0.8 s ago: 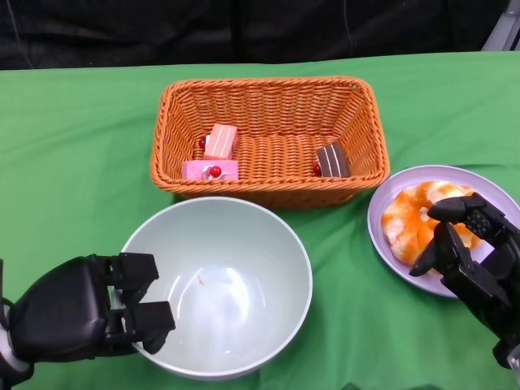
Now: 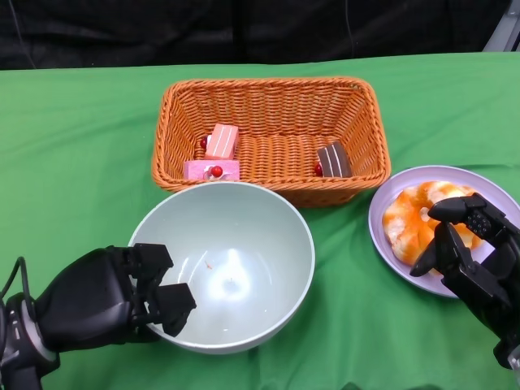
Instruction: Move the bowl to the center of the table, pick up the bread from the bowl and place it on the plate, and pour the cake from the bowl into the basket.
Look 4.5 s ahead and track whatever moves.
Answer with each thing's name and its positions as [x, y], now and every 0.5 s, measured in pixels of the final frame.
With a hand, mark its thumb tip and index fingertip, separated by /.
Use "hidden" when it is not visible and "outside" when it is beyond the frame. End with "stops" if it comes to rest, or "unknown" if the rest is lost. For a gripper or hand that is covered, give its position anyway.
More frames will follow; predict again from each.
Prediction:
left black robot hand: [163, 335]/[172, 333] [151, 353]/[203, 314] [159, 353]/[226, 265] [164, 291]/[199, 198] [157, 220]/[154, 162] [147, 254]/[152, 239] [137, 278]/[154, 280] [132, 274]/[151, 281] [126, 274]/[145, 280] [121, 274]/[141, 280]
right black robot hand: [442, 225]/[429, 212] [442, 225]/[428, 212] [442, 224]/[428, 212] [441, 223]/[427, 211] [435, 225]/[420, 214] [410, 251]/[392, 243] [395, 279]/[375, 275] [387, 284]/[369, 281] [382, 282]/[365, 279] [379, 280]/[362, 278]

